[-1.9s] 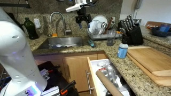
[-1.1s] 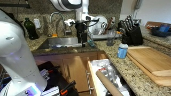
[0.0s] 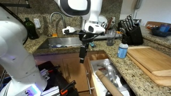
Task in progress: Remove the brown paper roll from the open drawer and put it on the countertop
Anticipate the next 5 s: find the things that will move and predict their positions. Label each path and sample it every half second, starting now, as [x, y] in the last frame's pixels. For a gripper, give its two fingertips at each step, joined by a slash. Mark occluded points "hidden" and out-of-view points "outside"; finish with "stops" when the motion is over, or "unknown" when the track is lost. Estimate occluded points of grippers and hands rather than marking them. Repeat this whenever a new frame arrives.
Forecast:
gripper: [82, 63]/[85, 56] [79, 80]/[88, 71] [76, 87]/[90, 79] outside/[109, 91] outside/[117, 92] [110, 92]/[125, 87] [107, 95]/[121, 90] [107, 95]/[120, 91] outside/[121, 94] outside/[121, 95] outside

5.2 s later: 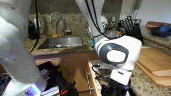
brown paper roll: [110, 86] [109, 87] [116, 83] [129, 82] [133, 78] [153, 54] [170, 33] hidden [169, 35] [168, 37] [163, 41]

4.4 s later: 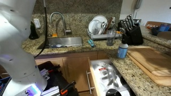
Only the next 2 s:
brown paper roll: [169, 36] [164, 41] [160, 46] [162, 62] [166, 70]

